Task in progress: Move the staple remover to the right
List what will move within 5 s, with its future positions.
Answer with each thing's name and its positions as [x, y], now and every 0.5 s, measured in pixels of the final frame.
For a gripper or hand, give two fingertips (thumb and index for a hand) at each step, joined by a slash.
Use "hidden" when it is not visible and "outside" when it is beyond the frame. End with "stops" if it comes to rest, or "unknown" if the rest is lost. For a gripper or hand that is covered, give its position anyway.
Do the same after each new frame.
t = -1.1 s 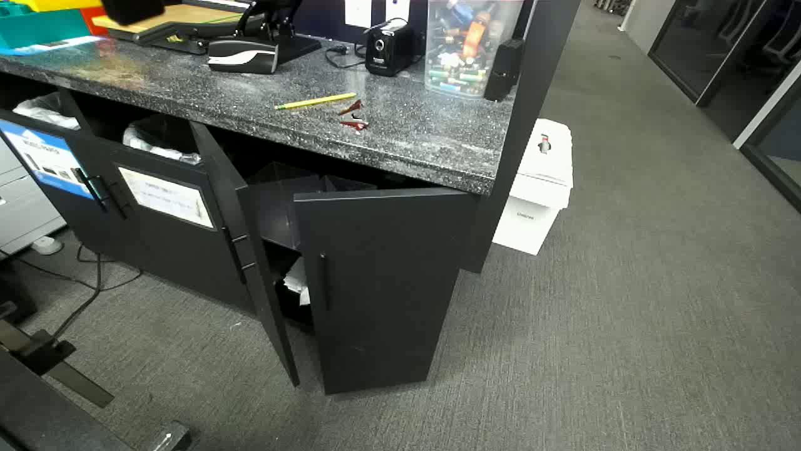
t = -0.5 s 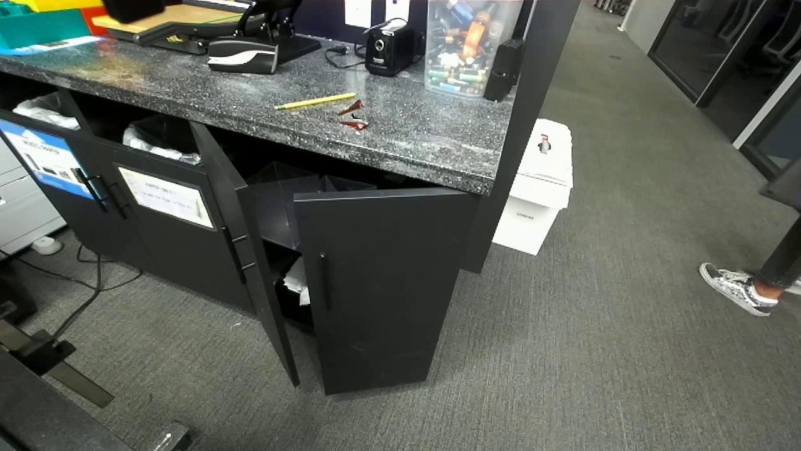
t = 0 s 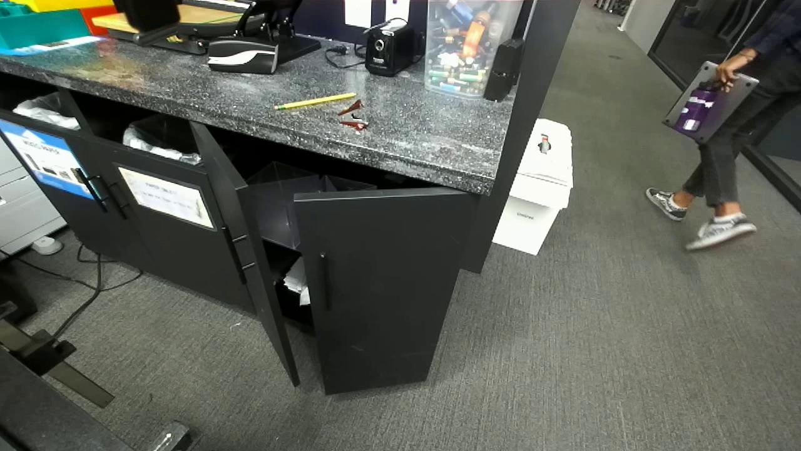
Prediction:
red staple remover: [353, 115] [353, 115] [353, 115] [353, 115] [353, 115] [353, 115] [353, 115] [353, 112] [394, 76] [458, 79] [461, 116]
human hand: [717, 78]/[722, 89] [668, 55]/[671, 65] [628, 28]/[631, 38] [618, 20]/[622, 29] outside outside outside outside outside outside outside
gripper: [154, 31]/outside [251, 26]/outside [310, 48]/[259, 18] [321, 89]/[297, 59] [345, 86]/[333, 55] [354, 106]/[350, 77] [357, 123]/[359, 99] [355, 120]/[357, 111] [393, 83]/[394, 74] [460, 83]/[460, 73] [461, 123]/[462, 112]

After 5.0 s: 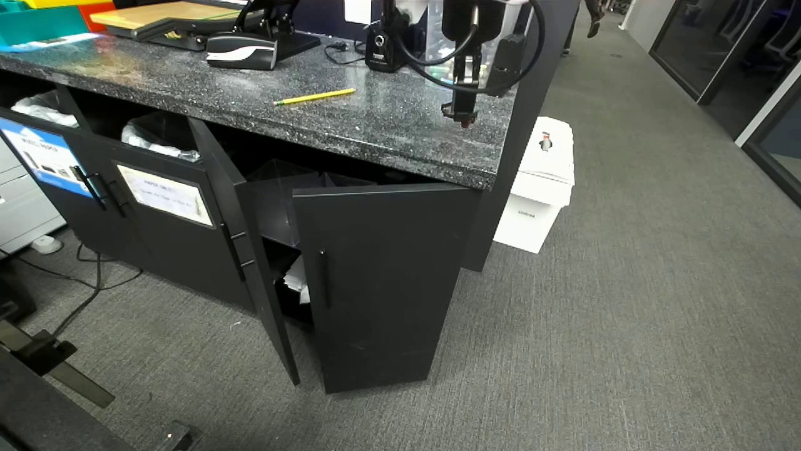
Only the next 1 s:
red staple remover: [461, 116] [454, 138] [454, 144]
gripper: [461, 123]/[462, 112] [454, 150]/[454, 139] [455, 154]/[455, 139]

